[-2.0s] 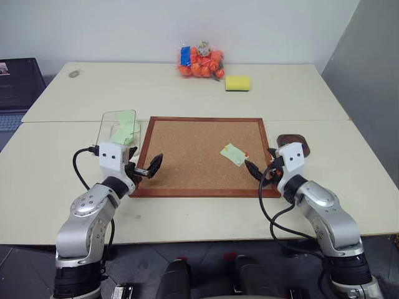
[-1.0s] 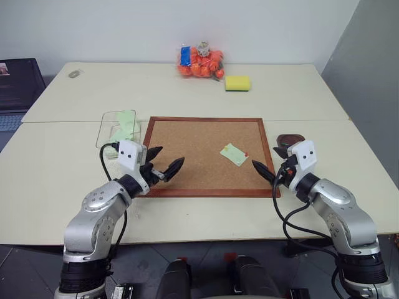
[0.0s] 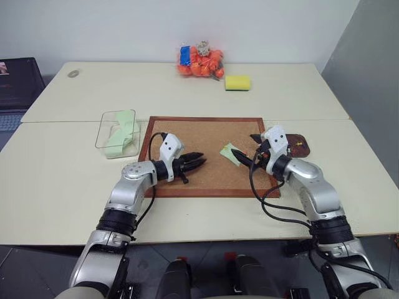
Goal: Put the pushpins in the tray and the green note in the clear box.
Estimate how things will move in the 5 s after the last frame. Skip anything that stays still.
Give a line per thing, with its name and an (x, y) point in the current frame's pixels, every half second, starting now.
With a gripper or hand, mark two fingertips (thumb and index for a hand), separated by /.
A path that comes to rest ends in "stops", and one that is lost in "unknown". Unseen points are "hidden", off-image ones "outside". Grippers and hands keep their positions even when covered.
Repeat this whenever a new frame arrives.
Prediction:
yellow pushpin: (226, 148) (226, 148) (226, 148) hidden hidden hidden hidden hidden hidden (288, 138) hidden
left gripper: (204, 154)/(207, 159) (209, 161)/(209, 163) (206, 163)/(207, 164) (205, 163)/(206, 164) (204, 163)/(205, 164) (206, 163)/(206, 164) stops
right gripper: (231, 149)/(250, 135) (215, 154)/(233, 141) (218, 149)/(229, 143) (221, 148)/(223, 146) (221, 146)/(223, 145) (227, 133)/(229, 131) (288, 126)/(290, 124) (282, 139)/(286, 137) (282, 143)/(291, 137) (271, 142)/(289, 136) (242, 160)/(259, 147)

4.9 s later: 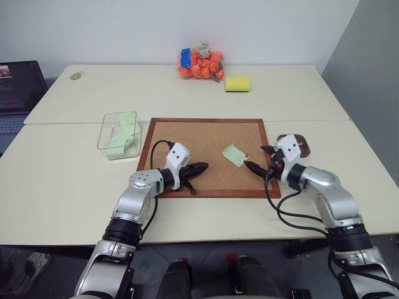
red pushpin: (246, 155) (246, 155) hidden hidden hidden hidden hidden hidden hidden hidden (293, 138)
right gripper: (244, 161)/(261, 147) (235, 156)/(251, 147) (239, 153)/(249, 147) (243, 150)/(246, 148) (256, 137)/(258, 135) (282, 142)/(285, 139) (284, 144)/(292, 138) (281, 136)/(298, 134) (261, 141)/(281, 132) (242, 154)/(259, 141) (223, 168)/(238, 152)

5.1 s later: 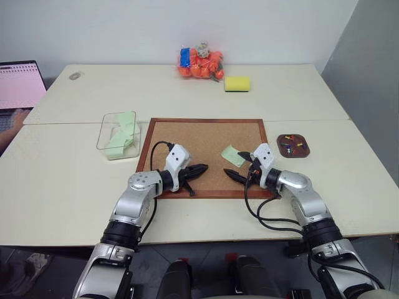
green paper note: (235, 156) (235, 156) (235, 156) (235, 155) (235, 157) (234, 153) (229, 152) (229, 151) (231, 150) (226, 145) (231, 148)
left gripper: (208, 165)/(208, 167) (208, 166)/(208, 168) (208, 166)/(208, 168) (208, 166)/(209, 168) (210, 164)/(211, 166) (214, 154)/(220, 159) (218, 146)/(229, 150) (220, 145)/(229, 147) (225, 145)/(227, 146) (221, 140)/(222, 141) (226, 143)/(228, 145)
right gripper: (223, 169)/(238, 153) (227, 166)/(233, 158) (231, 161)/(232, 159) (235, 152)/(237, 150) (237, 142)/(238, 141) (235, 135)/(237, 133) (230, 131)/(231, 130) (229, 130)/(230, 129) (228, 130)/(229, 128) (228, 129)/(229, 127) (255, 123)/(258, 120)
human hand: (12, 120)/(19, 110) (0, 127)/(3, 123) outside (4, 123)/(14, 120) outside outside outside outside outside outside outside

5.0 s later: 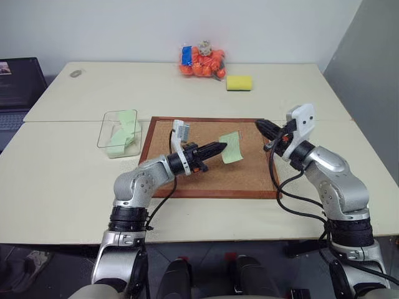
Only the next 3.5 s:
green paper note: (231, 148) (241, 162) (237, 163) (216, 143) (170, 118) (123, 126) (123, 128) (124, 130)
left gripper: (226, 143)/(228, 145) (238, 154)/(242, 158) (235, 156)/(238, 160) (214, 136)/(217, 139) (165, 111)/(167, 114) (105, 116)/(111, 117) (99, 126)/(123, 121) (93, 136)/(135, 125)
right gripper: (255, 123)/(258, 120) (286, 137)/(289, 134) (284, 143)/(293, 135) (259, 138)/(275, 128) (228, 136)/(246, 122) (211, 139)/(227, 121) (212, 138)/(228, 121) (213, 137)/(230, 121)

